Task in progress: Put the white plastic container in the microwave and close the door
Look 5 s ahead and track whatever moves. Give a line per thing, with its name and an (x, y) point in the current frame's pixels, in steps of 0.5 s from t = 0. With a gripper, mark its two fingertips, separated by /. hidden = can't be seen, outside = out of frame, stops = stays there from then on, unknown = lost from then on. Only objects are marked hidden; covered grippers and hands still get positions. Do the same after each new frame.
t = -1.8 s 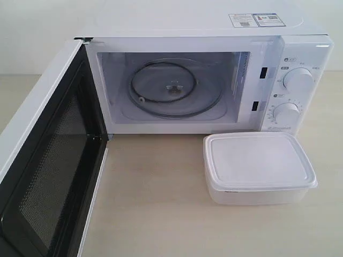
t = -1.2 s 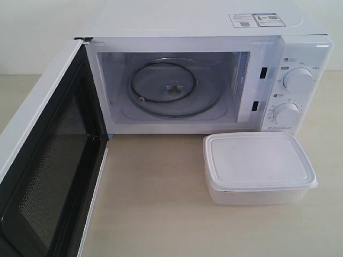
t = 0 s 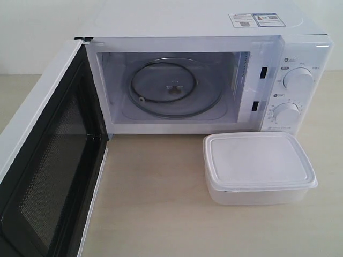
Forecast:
white plastic container: (259, 168) (259, 168) (259, 168) (259, 168) (259, 168) (259, 168) (259, 168) (259, 168) (258, 167) (256, 164) (249, 162)
robot's right gripper: outside outside (309, 162)/(310, 162) (261, 185)/(261, 185) (259, 191)/(259, 191) (262, 198)/(265, 216) (267, 180)/(270, 212) (260, 175)/(263, 205) (272, 169)/(276, 194) (264, 178)/(267, 192) (262, 179)/(264, 191)

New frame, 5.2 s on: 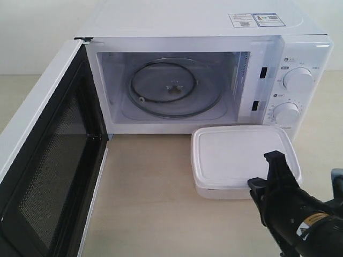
white plastic container: (245, 162) (213, 156) (195, 152) (183, 141) (177, 126) (172, 110) (168, 94) (181, 87) (176, 90) stops
robot's right gripper: (254, 181)/(255, 188) (226, 179)/(227, 184) (208, 177)/(209, 182) (187, 158)/(188, 163) (192, 144)/(193, 149) (191, 117)/(192, 122) (175, 106)/(176, 111) (187, 96)/(188, 100) (182, 90)/(184, 101) (172, 83)/(181, 105) (170, 106)/(186, 119)

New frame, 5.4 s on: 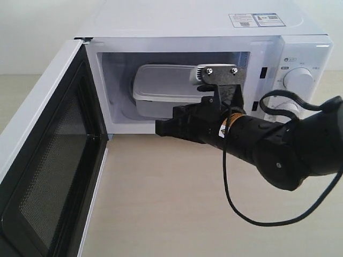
robot's right gripper: (175, 112)/(175, 112) (171, 105)/(171, 105) (170, 102)/(170, 102) (170, 94)/(170, 94) (171, 108)/(172, 108) (179, 117)/(180, 117) (224, 151)/(224, 151) (230, 148)/(230, 148) (231, 143)/(231, 143) (319, 95)/(319, 95) outside

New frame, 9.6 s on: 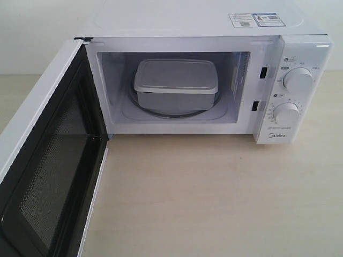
microwave door: (53, 160) (53, 160) (53, 160) (59, 161) (103, 162) (156, 144) (171, 131) (177, 126) stops
robot's left gripper: outside outside outside (10, 133)/(12, 134) (69, 123)/(70, 124) (91, 96)/(93, 96) (93, 109)/(95, 109) (93, 106)/(94, 107) (92, 104)/(94, 104) stops

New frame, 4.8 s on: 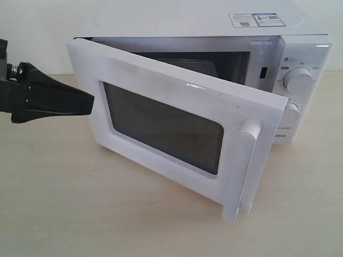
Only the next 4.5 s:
microwave door: (177, 126) (177, 126) (177, 126) (177, 124) (178, 120) (179, 116) (180, 104) (178, 101) (178, 101) (177, 97)
robot's left gripper: (92, 104)/(94, 104) (93, 98)/(94, 99) (95, 96)/(96, 96) (97, 99)/(98, 100) (96, 95)/(97, 96) stops
robot's right gripper: outside outside outside (321, 87)/(321, 87) (256, 118)/(256, 118) (274, 104)/(274, 104) (304, 57)/(304, 57) (232, 83)/(232, 83) (234, 86)/(234, 86) (235, 59)/(236, 59)

